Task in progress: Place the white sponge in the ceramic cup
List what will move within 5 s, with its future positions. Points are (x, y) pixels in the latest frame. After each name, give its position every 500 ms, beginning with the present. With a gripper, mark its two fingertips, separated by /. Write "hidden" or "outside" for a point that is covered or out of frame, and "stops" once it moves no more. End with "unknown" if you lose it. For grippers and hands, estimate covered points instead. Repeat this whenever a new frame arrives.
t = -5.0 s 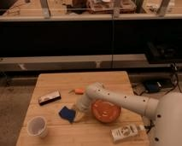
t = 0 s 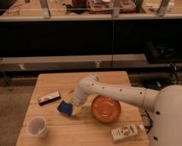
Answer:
blue and white sponge: (66, 109) (63, 109) (60, 110) (57, 110) (54, 111) (51, 111) (48, 112) (45, 112) (42, 113) (39, 114) (36, 114)
robot's right gripper: (70, 107)/(70, 106) (69, 108)/(67, 103) (69, 111)/(65, 100) (68, 107)/(66, 103) (70, 103)/(69, 101) (66, 100)/(66, 98) (61, 101)/(60, 100) (54, 106)/(53, 105) (48, 108)/(47, 107) (42, 110)/(41, 109) (40, 111)/(38, 110)

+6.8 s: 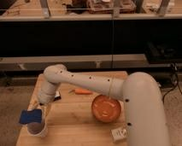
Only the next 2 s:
blue and white sponge: (31, 116) (35, 122) (35, 122) (36, 122) (40, 124)
robot's right gripper: (36, 114)/(33, 112) (38, 119)/(37, 118) (44, 123)/(33, 116) (49, 124)/(30, 111) (48, 123)/(31, 111)

